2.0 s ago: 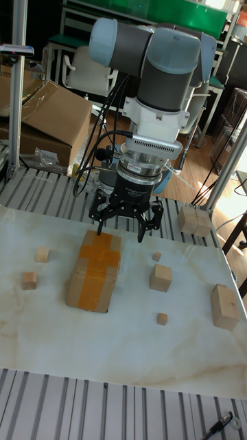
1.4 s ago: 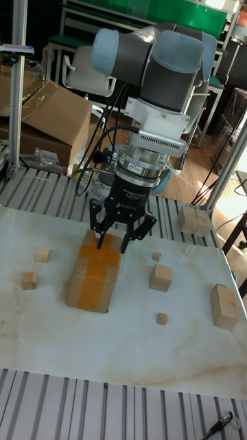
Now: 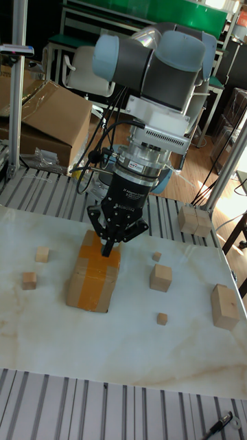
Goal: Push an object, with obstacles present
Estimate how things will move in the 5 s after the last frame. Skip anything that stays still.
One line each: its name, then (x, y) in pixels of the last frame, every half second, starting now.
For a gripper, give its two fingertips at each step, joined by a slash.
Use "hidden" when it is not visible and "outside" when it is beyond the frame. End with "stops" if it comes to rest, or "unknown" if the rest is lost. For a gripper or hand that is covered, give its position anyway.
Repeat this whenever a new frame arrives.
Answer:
black two-finger gripper: (104, 256)/(107, 256) (123, 260)/(126, 261) (141, 265)/(145, 266) (154, 277)/(157, 278) (162, 287)/(165, 288) (166, 297)/(169, 298) (171, 304)/(174, 305) (174, 309)/(177, 310) (170, 310)/(173, 311) (167, 311)/(170, 312) (164, 310)/(167, 311)

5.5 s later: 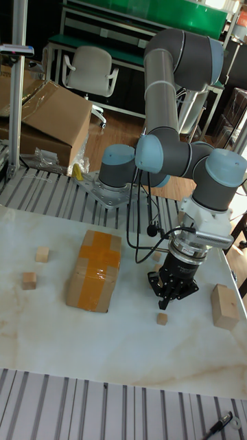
small wooden cube: (162, 319) (162, 319) (162, 319) (162, 319) (162, 323) (163, 328) (163, 328) (163, 329) (163, 333) (163, 339) (163, 345)
black two-finger gripper: (161, 309)/(164, 310) (161, 310)/(164, 311) (161, 311)/(165, 312) (162, 313)/(165, 314) (162, 317)/(165, 318) (163, 322)/(166, 322) (164, 322)/(167, 323) (164, 322)/(168, 323) (163, 327)/(166, 328) (162, 333)/(165, 333) (161, 339)/(165, 339)

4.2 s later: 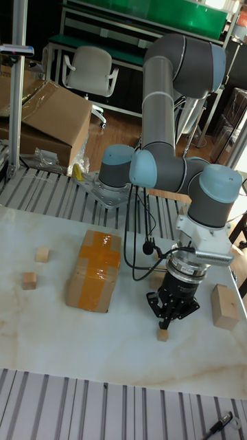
small wooden cube: (163, 335) (163, 341) (163, 347) (163, 353) (164, 356) (164, 356) (164, 356) (164, 356) (163, 356) (161, 356) (159, 355)
black two-finger gripper: (162, 329)/(166, 330) (161, 335)/(165, 336) (161, 341)/(164, 342) (161, 348)/(164, 349) (163, 350)/(166, 351) (167, 346)/(171, 346) (172, 346)/(175, 346) (178, 350)/(181, 351) (181, 354)/(184, 355) (174, 356)/(178, 357) (167, 358)/(171, 359)

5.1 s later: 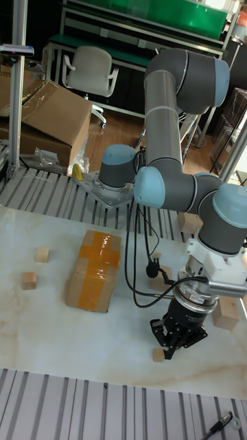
small wooden cube: (159, 355) (156, 355) (154, 355) (148, 354) (129, 349) (121, 348) (121, 348) (122, 348) (123, 348) (123, 348) (112, 347)
black two-finger gripper: (166, 358)/(169, 359) (164, 359)/(167, 359) (161, 359)/(165, 359) (156, 357)/(159, 358) (135, 350)/(138, 351) (126, 348)/(130, 348) (127, 348)/(130, 349) (129, 349)/(132, 349) (131, 350)/(135, 350) (134, 351)/(137, 351) (119, 352)/(123, 352)

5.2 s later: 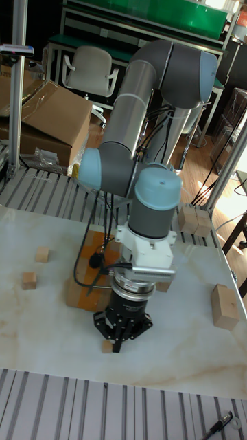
small wooden cube: (107, 346) (95, 343) (86, 341) (85, 341) (79, 340) (65, 338) (57, 336) (57, 336) (45, 335) (34, 334) (27, 334)
black two-finger gripper: (114, 352)/(118, 352) (103, 347)/(106, 347) (95, 344)/(99, 345) (93, 345)/(97, 346) (86, 343)/(90, 344) (73, 338)/(77, 338) (65, 335)/(68, 336) (65, 338)/(69, 338) (53, 334)/(56, 334) (40, 330)/(44, 331) (32, 328)/(36, 328)

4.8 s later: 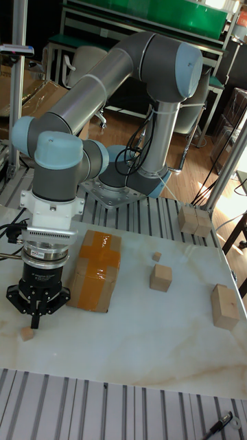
small wooden cube: (27, 334) (27, 334) (27, 334) (27, 334) (27, 334) (27, 334) (27, 334) (27, 333) (27, 332) (27, 326) (26, 317)
black two-finger gripper: (33, 328)/(36, 329) (32, 327)/(35, 327) (32, 326)/(35, 326) (36, 328)/(39, 328) (39, 329)/(43, 330) (41, 336)/(44, 337) (41, 347)/(44, 347) (39, 353)/(43, 354) (30, 345)/(34, 346) (26, 336)/(30, 337) (25, 326)/(28, 326)

